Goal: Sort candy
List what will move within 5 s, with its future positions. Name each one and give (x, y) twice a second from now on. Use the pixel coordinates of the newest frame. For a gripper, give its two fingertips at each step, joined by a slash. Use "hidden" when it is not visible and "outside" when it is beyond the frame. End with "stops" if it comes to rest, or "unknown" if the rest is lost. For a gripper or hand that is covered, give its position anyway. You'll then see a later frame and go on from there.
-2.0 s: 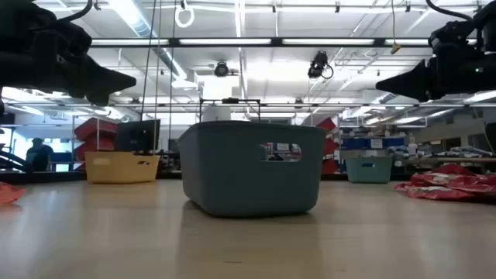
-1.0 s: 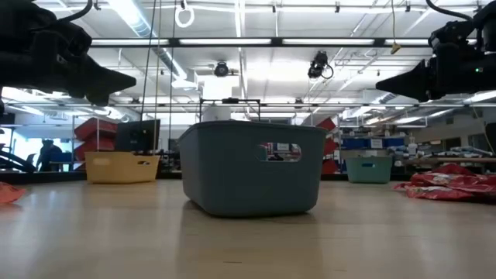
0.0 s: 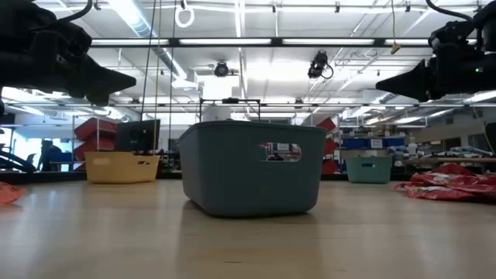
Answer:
robot's left gripper: (135, 83)/(134, 83) (136, 59)/(135, 58) (130, 27)/(129, 26) (140, 56)/(140, 56) (144, 66)/(144, 66) (148, 80)/(148, 80) (149, 88)/(149, 87) (149, 88)/(149, 87) (149, 93)/(149, 93) stops
robot's right gripper: (378, 86)/(378, 86) (379, 62)/(379, 62) (365, 83)/(365, 84) (334, 94)/(336, 98) (305, 109)/(307, 112) (291, 144)/(295, 141) (307, 177)/(308, 172) (307, 174)/(307, 174) (311, 183)/(311, 180) (311, 181)/(311, 181) (300, 146)/(300, 146)

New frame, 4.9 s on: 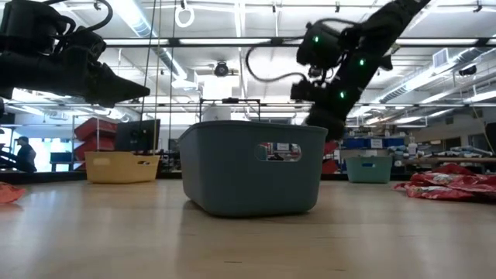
small green bin: (368, 170) (368, 170) (368, 170) (368, 170) (368, 170) (368, 170) (368, 170) (368, 170) (350, 170) (330, 170) (330, 170)
red candy packet: hidden hidden hidden hidden hidden hidden hidden (366, 153) (348, 165) (329, 166) (329, 166)
robot's right gripper: (302, 152)/(302, 152) (296, 164)/(305, 166) (289, 182)/(308, 184) (285, 167)/(304, 172) (286, 183)/(303, 183) (294, 178)/(298, 178) (319, 135)/(322, 135) (361, 145)/(364, 144) (333, 163)/(336, 163) (307, 142)/(315, 142) (274, 126)/(286, 132)

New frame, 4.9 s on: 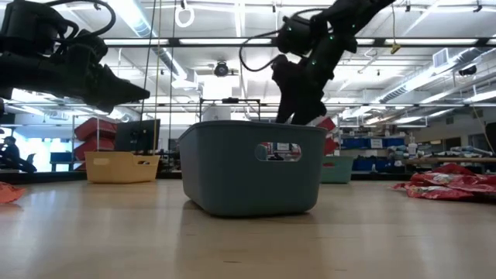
robot's left gripper: (149, 96)/(148, 96) (148, 100)/(148, 100) (148, 102)/(148, 102) (148, 103)/(147, 103) stops
robot's right gripper: (278, 125)/(288, 133) (268, 143)/(280, 148) (270, 177)/(282, 179) (272, 178)/(274, 179) (278, 142)/(278, 142) (321, 146)/(322, 146) (332, 158)/(335, 158) (313, 151)/(325, 150) (248, 126)/(263, 133) (240, 162)/(260, 165) (241, 180)/(259, 180)

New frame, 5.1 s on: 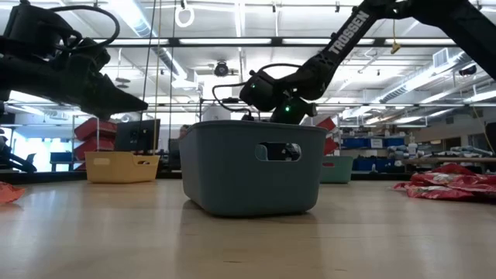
red candy packet: hidden hidden (308, 122) (323, 145) (326, 152) hidden hidden hidden hidden hidden hidden
robot's left gripper: (146, 108)/(146, 107) (146, 108)/(146, 108) (146, 108)/(146, 108) (146, 108)/(146, 107) (146, 108)/(146, 107) (147, 103)/(147, 102) (146, 110)/(146, 110) (137, 144)/(137, 144) (153, 163)/(154, 163) (196, 117)/(196, 117) (229, 129)/(229, 128)
robot's right gripper: (242, 181)/(258, 181) (249, 170)/(252, 170) (299, 121)/(303, 120) (330, 141)/(334, 140) (325, 150)/(332, 149) (312, 142)/(324, 141) (300, 124)/(301, 124) (307, 113)/(307, 113) (307, 115)/(307, 115) (296, 106)/(297, 108) (297, 106)/(299, 108)

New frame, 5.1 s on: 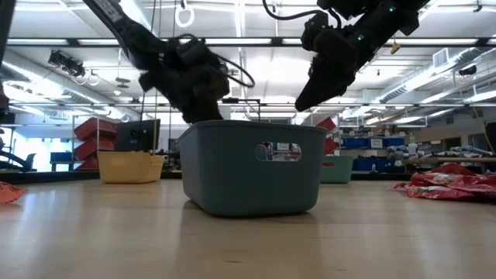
small green bin: (330, 170) (330, 170) (330, 170) (330, 170) (330, 170) (330, 170) (330, 170) (320, 170) (305, 170) stops
red candy packet: hidden hidden hidden hidden hidden (251, 130) (248, 111) (247, 107) (260, 105) (275, 113) (275, 131)
robot's left gripper: (232, 140)/(232, 139) (235, 171)/(235, 168) (238, 180)/(238, 176) (243, 183)/(242, 179) (245, 179)/(245, 179) (250, 127)/(250, 127) (246, 91)/(246, 91) (244, 94)/(244, 94) (255, 79)/(255, 79) (278, 114)/(278, 114) (283, 135)/(284, 135)
robot's right gripper: (297, 106)/(299, 108) (297, 106)/(299, 108) (296, 107)/(299, 109) (296, 107)/(298, 109) (297, 108)/(299, 109) (320, 127)/(322, 127) (318, 148)/(318, 148) (287, 157)/(287, 157) (304, 110)/(304, 110) (317, 97)/(317, 97) (318, 100)/(318, 101)

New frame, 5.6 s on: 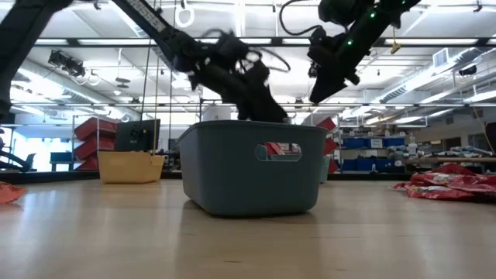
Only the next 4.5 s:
robot's left gripper: (281, 119)/(285, 114) (241, 80)/(243, 78) (217, 85)/(217, 83) (215, 87)/(216, 86) stops
robot's right gripper: (309, 102)/(312, 103) (275, 130)/(281, 132) (269, 135)/(273, 136) (273, 135)/(273, 135) (269, 132)/(275, 132) (267, 149)/(278, 147) (277, 138)/(278, 138) (300, 155)/(304, 155) (279, 111)/(288, 122) (257, 150)/(271, 155)

